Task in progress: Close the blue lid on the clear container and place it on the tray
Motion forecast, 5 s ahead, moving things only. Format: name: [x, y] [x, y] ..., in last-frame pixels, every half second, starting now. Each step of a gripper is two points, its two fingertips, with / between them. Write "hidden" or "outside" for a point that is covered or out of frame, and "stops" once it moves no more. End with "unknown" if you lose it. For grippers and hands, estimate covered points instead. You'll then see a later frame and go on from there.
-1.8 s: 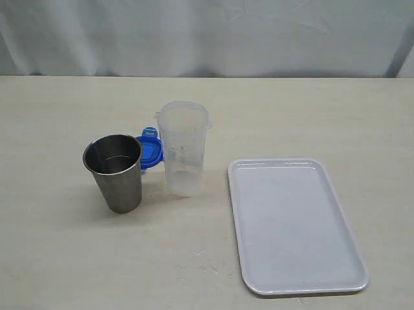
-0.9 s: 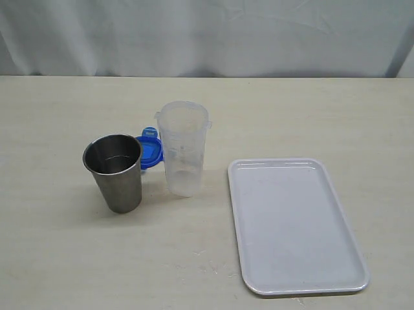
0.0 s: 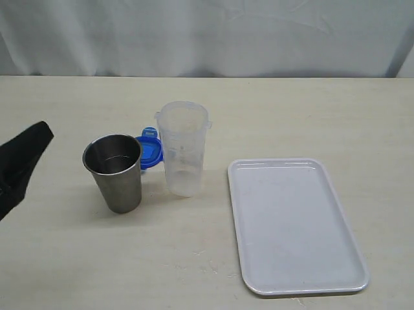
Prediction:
black robot gripper: [49, 128]/[0, 110] [69, 145]/[11, 126] [89, 168]/[34, 151] [106, 187]/[58, 167] [122, 196]/[81, 173] [132, 198]/[95, 173] [138, 197]/[103, 170] [145, 193]/[111, 167] [148, 193]/[116, 167] [150, 189]/[118, 164] [151, 186]/[119, 162]

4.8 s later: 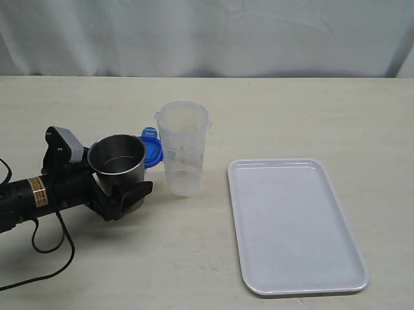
stainless steel cup: [119, 172] [120, 171] [120, 170] [120, 164] [111, 130] [98, 84] [107, 76] [113, 65] [130, 64] [135, 65] [137, 67]
black robot gripper: [151, 186]/[119, 162] [151, 185]/[120, 162] [150, 184]/[121, 162] [149, 177]/[121, 156] [142, 143]/[113, 124] [132, 94]/[102, 80] [137, 88]/[110, 74] [141, 80]/[115, 66] [155, 87]/[131, 66] [157, 90]/[134, 67] [156, 93]/[135, 67]

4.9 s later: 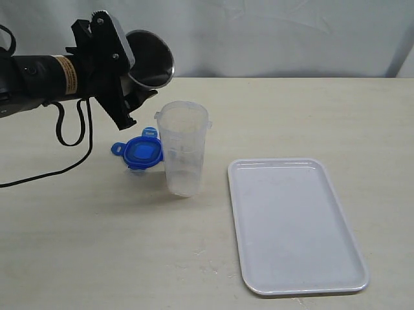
stainless steel cup: [137, 67] [138, 67] [139, 68] [139, 69] [139, 69] [140, 70] [142, 71] stops

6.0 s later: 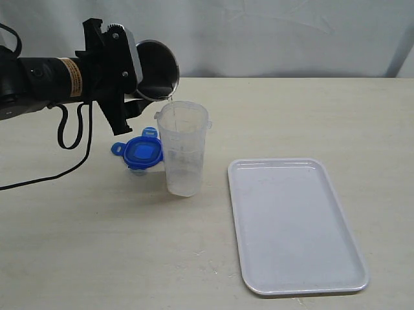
stainless steel cup: [144, 73] [144, 73] [144, 73] [140, 70] [133, 66] [91, 62] [67, 85] [63, 102] [62, 105] stops
black robot gripper: [157, 99]/[140, 72] [157, 99]/[140, 72] [157, 99]/[140, 72] [158, 96]/[138, 70] [160, 81]/[133, 66] [120, 67]/[91, 58] [96, 86]/[67, 79] [89, 102]/[61, 96] [90, 105]/[61, 99] [92, 109]/[59, 102] [96, 116]/[54, 105]

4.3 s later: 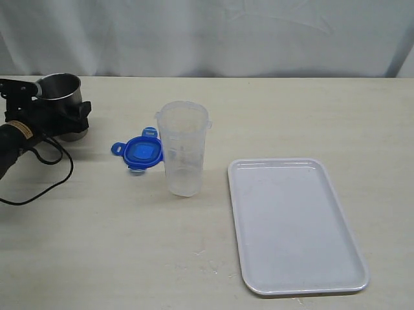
black robot gripper: [90, 107]/[61, 101] [94, 113]/[56, 104] [98, 119]/[53, 108] [101, 123]/[52, 112] [97, 126]/[49, 118] [90, 136]/[46, 133] [101, 142]/[59, 141] [120, 146]/[89, 143] [125, 156]/[105, 152] [125, 162]/[111, 160] [128, 168]/[115, 162]

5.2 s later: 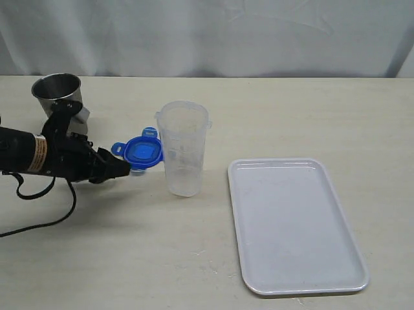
blue plastic lid: [143, 151] [143, 151] [143, 151] [143, 151] [143, 151] [143, 151] [143, 151] [143, 151] [142, 150] [136, 142] [132, 138]
black robot gripper: [129, 168]/[116, 161] [131, 141]/[120, 133] [128, 134]/[115, 126] [131, 154]/[135, 138] [137, 164]/[132, 143] [134, 186]/[132, 163] [137, 184]/[134, 162] [138, 179]/[134, 162] [138, 172]/[134, 159] [133, 155]/[131, 146] [130, 145]/[129, 138]

